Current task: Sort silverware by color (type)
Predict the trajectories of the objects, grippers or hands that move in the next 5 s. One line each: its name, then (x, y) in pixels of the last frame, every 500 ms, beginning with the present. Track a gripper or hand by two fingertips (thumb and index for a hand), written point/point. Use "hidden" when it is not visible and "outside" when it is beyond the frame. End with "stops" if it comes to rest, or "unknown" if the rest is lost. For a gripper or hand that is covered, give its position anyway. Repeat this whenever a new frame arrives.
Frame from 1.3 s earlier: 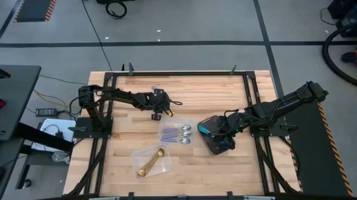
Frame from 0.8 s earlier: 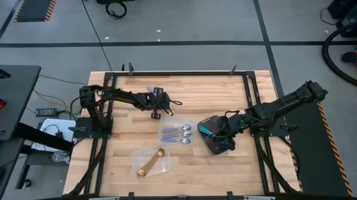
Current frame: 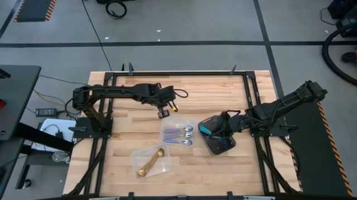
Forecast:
silver spoon with lavender handle: hidden hidden (172, 124) (175, 127) (178, 131) (178, 133) stops
robot's left gripper: (165, 102)/(165, 103) (171, 108)/(171, 109) (176, 119)/(176, 119) (181, 122)/(181, 122) (185, 132)/(186, 133) (186, 133)/(186, 133) (186, 134)/(187, 136) (189, 128)/(190, 132) (182, 125)/(182, 128) (163, 119)/(163, 122) (149, 118)/(149, 121)
robot's right gripper: (211, 135)/(211, 133) (204, 134)/(204, 132) (203, 138)/(204, 136) (204, 138)/(204, 135) (204, 139)/(204, 136) (203, 140)/(203, 137) (203, 140)/(203, 138) (207, 140)/(207, 138) (215, 126)/(215, 125) (228, 106)/(228, 105) (233, 104)/(233, 103)

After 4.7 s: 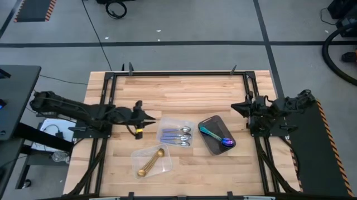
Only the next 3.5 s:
human hand: outside outside outside outside outside (1, 173)/(6, 173) (3, 168)/(9, 170) (3, 167)/(10, 170)
robot's left gripper: (156, 119)/(157, 122) (144, 117)/(145, 119) (139, 121)/(138, 122) stops
robot's right gripper: (231, 106)/(231, 105) (232, 102)/(232, 102) (228, 99)/(228, 99) stops

